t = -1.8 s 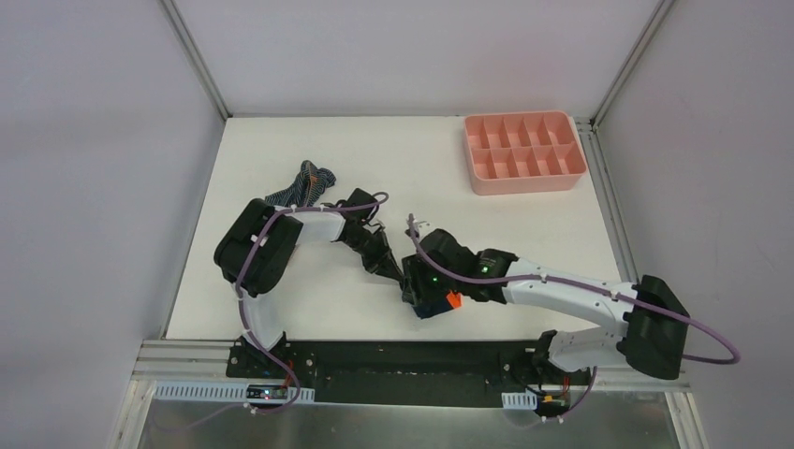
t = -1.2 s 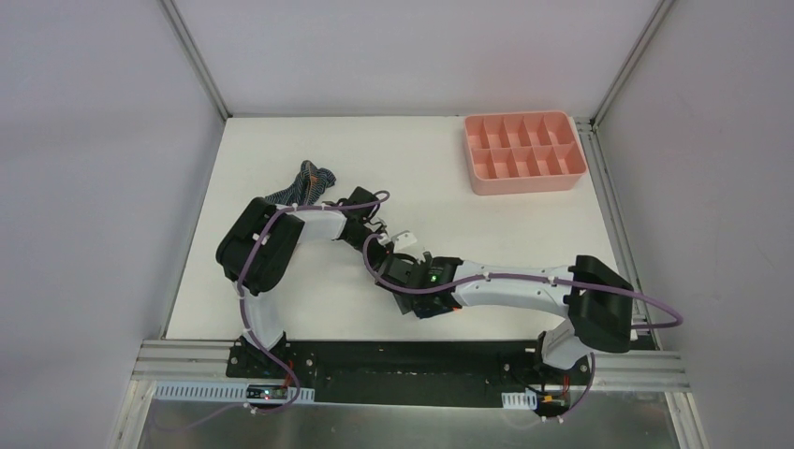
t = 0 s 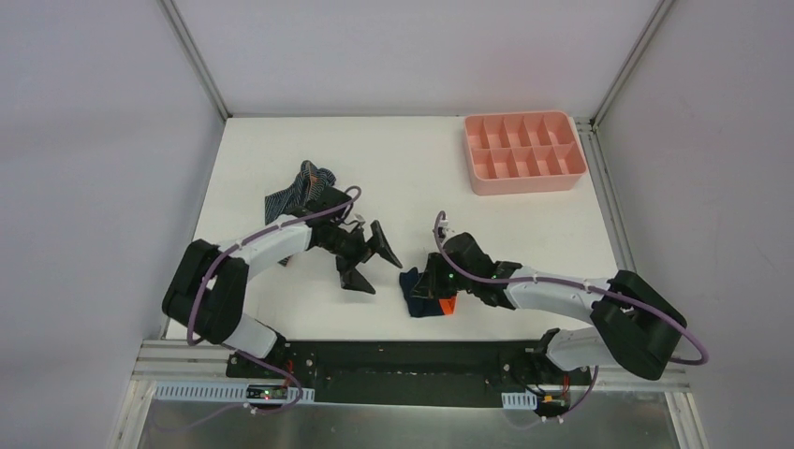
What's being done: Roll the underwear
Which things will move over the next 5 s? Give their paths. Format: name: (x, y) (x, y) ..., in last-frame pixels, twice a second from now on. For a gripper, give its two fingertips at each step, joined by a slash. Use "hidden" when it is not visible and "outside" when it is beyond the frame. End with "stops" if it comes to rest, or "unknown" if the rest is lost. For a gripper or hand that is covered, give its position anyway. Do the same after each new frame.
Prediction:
robot's left gripper: (375, 290)/(401, 265) (382, 284)/(407, 272) (387, 288)/(409, 280) (398, 288)/(411, 283) (406, 286)/(407, 285) (404, 284)/(406, 283) (405, 282)/(407, 281) (405, 282)/(407, 281) (409, 282)/(410, 281) (409, 276)/(416, 272) (397, 258)/(414, 246)
robot's right gripper: (413, 293)/(413, 293) (413, 296)/(413, 296) (417, 298)/(417, 298) (419, 299)/(419, 299) (416, 295)/(424, 298) (412, 285)/(427, 281) (400, 306)/(418, 296) (405, 302)/(424, 290) (411, 302)/(427, 293) (425, 293)/(425, 293) (428, 288)/(428, 288)

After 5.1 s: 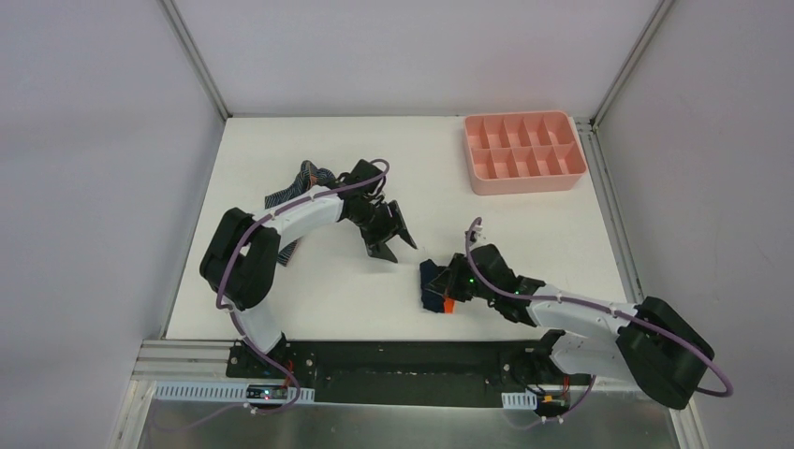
robot's left gripper: (397, 259)/(415, 246) (409, 264)/(427, 252) (423, 273)/(442, 263) (438, 272)/(443, 269) (443, 272)/(444, 271) (443, 274)/(445, 273) (444, 274)/(446, 274) (446, 275)/(448, 274) (446, 274)/(448, 273) (446, 274)/(448, 273) (437, 269)/(453, 262)
robot's right gripper: (429, 286)/(429, 287) (440, 283)/(441, 283) (443, 285)/(443, 285) (440, 284)/(440, 284) (437, 273)/(444, 287) (448, 278)/(468, 293) (443, 277)/(464, 292) (444, 280)/(452, 286) (439, 278)/(455, 290) (444, 285)/(445, 285) (451, 278)/(453, 279)

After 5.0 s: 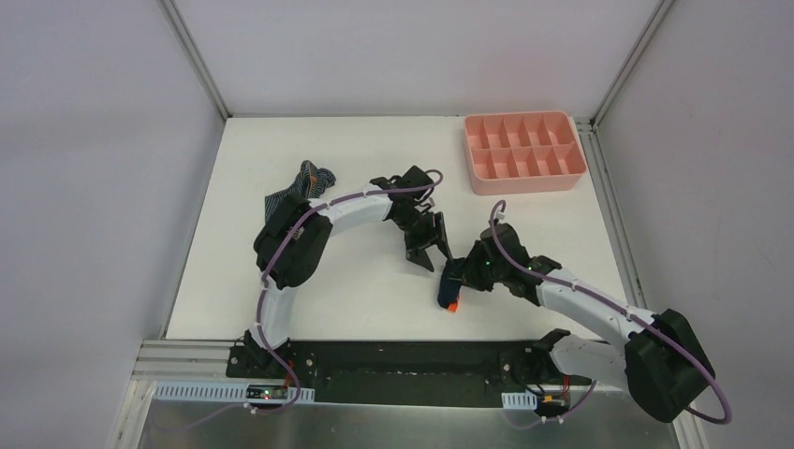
navy underwear with orange waistband: (452, 285) (474, 236) (508, 174) (535, 155) (538, 158) (530, 163) (527, 166) (526, 166) (526, 165) hidden hidden
robot's left gripper: (434, 267)/(452, 259) (402, 224)/(421, 211) (387, 227)/(407, 215) (384, 227)/(403, 216) (385, 231)/(404, 220) (384, 229)/(402, 217) (384, 228)/(402, 216) (384, 228)/(402, 216) (376, 223)/(397, 210) (316, 214)/(340, 197) (297, 212)/(318, 204)
robot's right gripper: (452, 277)/(455, 279) (470, 232)/(473, 233) (512, 158)/(516, 159) (543, 144)/(547, 145) (537, 150)/(541, 150) (528, 163)/(532, 163) (524, 174)/(527, 174) (518, 170)/(531, 171) (523, 153)/(540, 155) (506, 162)/(528, 166) (495, 214)/(517, 220)

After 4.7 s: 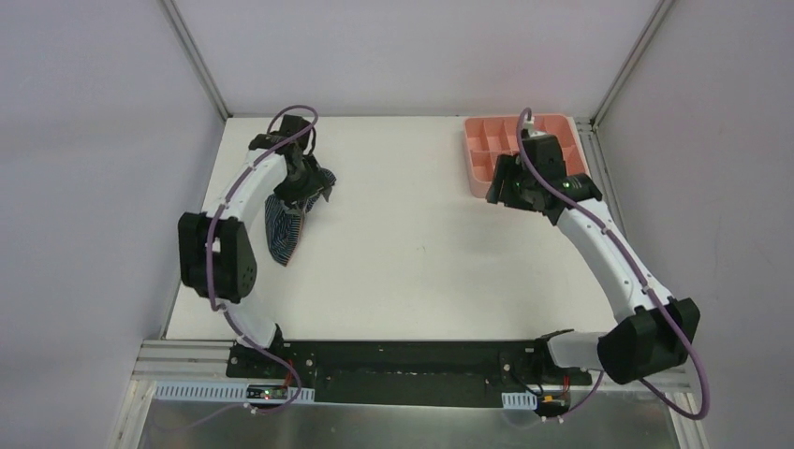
dark striped underwear: (294, 208) (296, 211) (341, 236) (398, 260) (412, 259) (415, 252) (417, 246) (393, 222) (385, 224) (383, 183) (381, 140)
robot's left gripper: (300, 212)/(324, 200) (298, 201)/(310, 198) (359, 220)/(360, 220) (358, 258)/(380, 258) (348, 306)/(370, 301) (365, 308)/(369, 307) (364, 254)/(365, 253) (357, 231)/(359, 230) (350, 241)/(351, 241) (348, 240)/(350, 239) (328, 139)/(329, 138)
robot's right gripper: (490, 195)/(512, 199) (499, 218)/(521, 224) (503, 219)/(524, 226) (499, 219)/(514, 226) (459, 236)/(474, 244) (454, 244)/(461, 248) (457, 205)/(457, 205) (428, 216)/(442, 224) (403, 241)/(419, 245) (414, 241)/(414, 241) (433, 102)/(433, 102)

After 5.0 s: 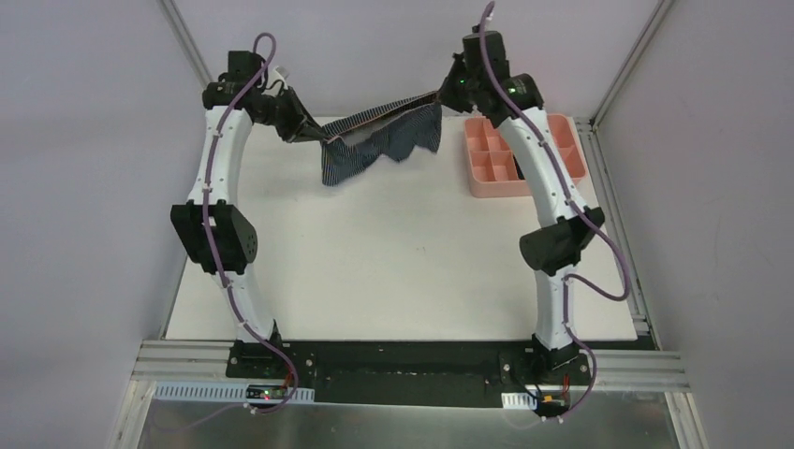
dark striped underwear: (381, 136) (387, 209) (390, 238) (390, 238) (392, 237) (445, 205) (379, 244) (372, 244) stops
robot's left gripper: (327, 136)/(328, 135) (326, 263)/(338, 250) (317, 278)/(333, 265) (335, 279)/(343, 273) (339, 278)/(340, 278) (383, 223)/(384, 222) (295, 226)/(297, 223) (330, 275)/(340, 262) (336, 311)/(345, 293) (337, 321)/(341, 300) (338, 309)/(339, 291)
robot's right gripper: (436, 100)/(436, 100) (444, 251)/(458, 254) (447, 253)/(465, 260) (451, 265)/(463, 274) (454, 271)/(454, 271) (453, 137)/(453, 137) (345, 246)/(357, 246) (385, 210)/(401, 214) (388, 215)/(405, 218) stops

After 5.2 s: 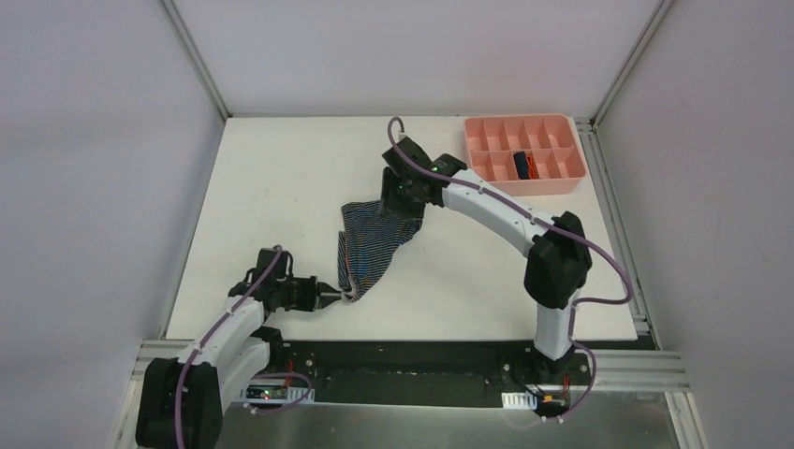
dark striped underwear: (372, 244) (372, 244) (371, 243) (373, 243) (373, 232) (387, 234) (403, 244) stops
robot's left gripper: (340, 297)/(340, 293) (342, 302)/(343, 283) (342, 301)/(344, 284) (343, 297)/(344, 284) (345, 280)/(346, 278) (348, 270)/(349, 269) (345, 258)/(351, 242) (343, 295)/(357, 279) (345, 291)/(355, 284) (348, 290)/(349, 289) (348, 290)/(349, 289)
robot's right gripper: (383, 215)/(401, 217) (350, 208)/(367, 208) (350, 209)/(352, 209) (354, 209)/(354, 209) (359, 185)/(359, 185) (429, 199)/(429, 199) (467, 262)/(488, 270) (467, 249)/(483, 262) (471, 254)/(483, 270) (470, 258)/(478, 276) (468, 269)/(473, 284)

